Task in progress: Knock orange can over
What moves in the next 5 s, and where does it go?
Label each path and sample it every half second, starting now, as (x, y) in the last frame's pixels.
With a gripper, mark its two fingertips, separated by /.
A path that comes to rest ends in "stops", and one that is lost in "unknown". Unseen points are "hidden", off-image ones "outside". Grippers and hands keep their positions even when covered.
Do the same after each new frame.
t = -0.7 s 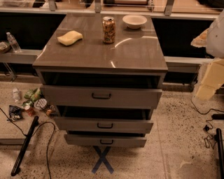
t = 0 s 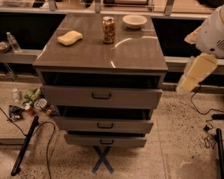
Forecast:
orange can: (109, 30) (109, 30) (109, 30) (109, 30) (109, 30) (109, 30) (109, 30) (109, 30) (106, 30) (104, 28) (106, 24)
robot gripper: (181, 91)/(186, 39) (163, 77)/(174, 33) (144, 62)/(163, 26) (128, 51)/(152, 22) (118, 47)/(142, 22) (108, 43)/(132, 22) (100, 39)/(123, 21) (94, 35)/(116, 21) (94, 33)/(107, 23) (97, 31)/(101, 25) (99, 29)/(103, 24)

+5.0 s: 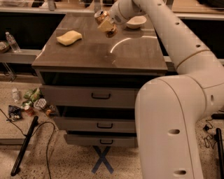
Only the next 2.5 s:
orange can: (106, 24) (108, 31) (111, 38) (112, 44) (101, 51) (100, 52)
robot gripper: (99, 29)/(103, 24) (104, 37)/(107, 31) (109, 45)/(110, 38) (111, 52)/(112, 44) (109, 58)/(113, 42) (108, 58)/(113, 40)

